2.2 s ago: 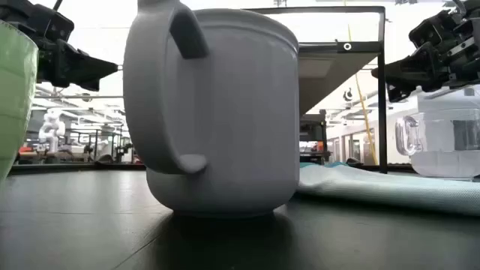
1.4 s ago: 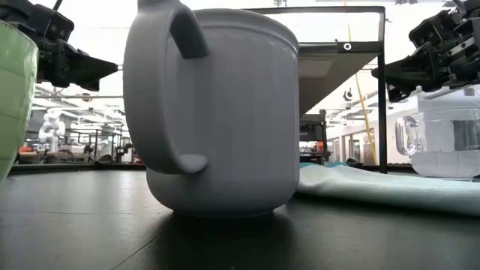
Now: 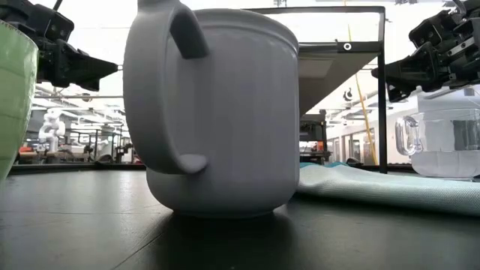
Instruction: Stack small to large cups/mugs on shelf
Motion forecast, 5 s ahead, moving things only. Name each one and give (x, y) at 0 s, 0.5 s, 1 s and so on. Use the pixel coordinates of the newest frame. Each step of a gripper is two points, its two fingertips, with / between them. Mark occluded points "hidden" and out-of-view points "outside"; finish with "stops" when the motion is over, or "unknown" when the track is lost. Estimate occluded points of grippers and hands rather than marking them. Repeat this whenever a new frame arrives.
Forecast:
left gripper: (118, 66)/(118, 70) (118, 66)/(118, 70) (118, 66)/(118, 70) (118, 66)/(118, 69) (117, 61)/(118, 65) (116, 50)/(117, 54) (103, 11)/(104, 16) (94, 9)/(95, 13) outside outside outside
right gripper: (372, 71)/(372, 75) (372, 71)/(372, 75) (372, 71)/(372, 75) (372, 71)/(372, 75) (372, 71)/(372, 74) (372, 67)/(372, 70) (373, 37)/(373, 42) (373, 29)/(373, 34) (373, 29)/(373, 34) (373, 32)/(373, 36) (375, 37)/(375, 41)

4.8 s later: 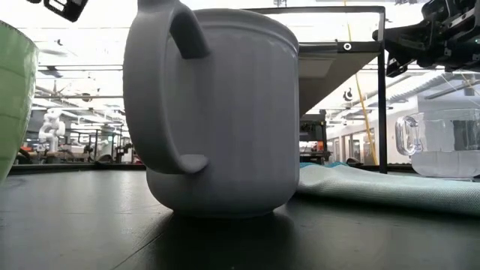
green ceramic mug: (7, 105) (7, 105) (7, 105) (7, 105) (7, 105) (7, 105) (7, 105) (8, 105) (12, 106) (17, 101) (29, 75)
left gripper: outside outside outside (0, 0)/(35, 6) (10, 13)/(48, 35) (18, 26)/(55, 48) (0, 55)/(36, 75) (5, 62)/(36, 79) (24, 69)/(41, 76) (33, 62)/(43, 67) (47, 36)/(55, 41)
right gripper: (373, 34)/(373, 38) (377, 42)/(377, 46) (378, 43)/(378, 47) (377, 48)/(377, 53) (377, 49)/(377, 54) (376, 50)/(376, 54) (376, 50)/(376, 55) (376, 50)/(376, 55) (376, 50)/(376, 55) (375, 51)/(375, 56) (373, 56)/(373, 60)

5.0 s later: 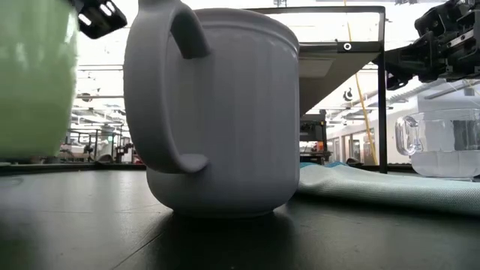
green ceramic mug: (29, 75) (84, 6) hidden hidden (245, 2) (245, 4) (245, 7) (244, 9) stops
left gripper: (47, 36)/(55, 41) outside outside outside outside outside (207, 8)/(213, 5) (206, 10)/(213, 7) (207, 10)/(214, 7) (206, 8)/(218, 2) outside
right gripper: (373, 56)/(373, 60) (372, 56)/(372, 61) (372, 56)/(372, 61) (372, 56)/(372, 61) (372, 56)/(372, 61) (372, 57)/(372, 61) (371, 58)/(371, 62) (371, 59)/(371, 63) (371, 63)/(371, 67) stops

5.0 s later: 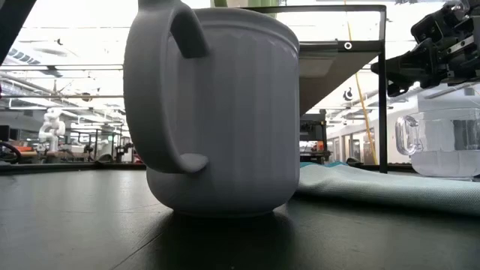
left gripper: outside outside outside outside outside outside (105, 4)/(116, 12) (101, 9)/(114, 27) outside outside outside

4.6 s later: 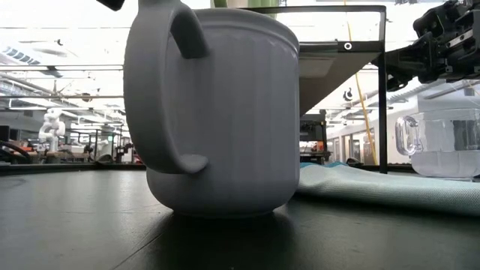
gray ribbed mug: (216, 111) (216, 111) (216, 111) (216, 111) (216, 111) (216, 111) (216, 111) (212, 109) (204, 100) (196, 80) (169, 45)
left gripper: outside outside outside outside outside (121, 5)/(150, 0) (144, 26)/(174, 9) (146, 49)/(176, 29) (141, 65)/(167, 45) (138, 53)/(155, 40) (137, 46)/(149, 38)

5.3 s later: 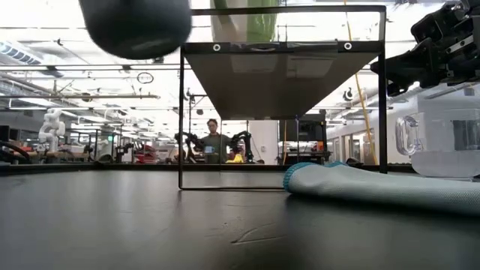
gray ribbed mug: (135, 9) (103, 6) (81, 35) (76, 55) (87, 48) (98, 40) (145, 21) (188, 17) (212, 25) (225, 29) hidden
left gripper: outside outside (57, 19)/(62, 13) (56, 37)/(61, 31) (70, 28)/(74, 22) (85, 19)/(87, 14) outside (184, 2)/(187, 0) (208, 7)/(211, 4) (220, 14)/(223, 10) (228, 21)/(231, 17)

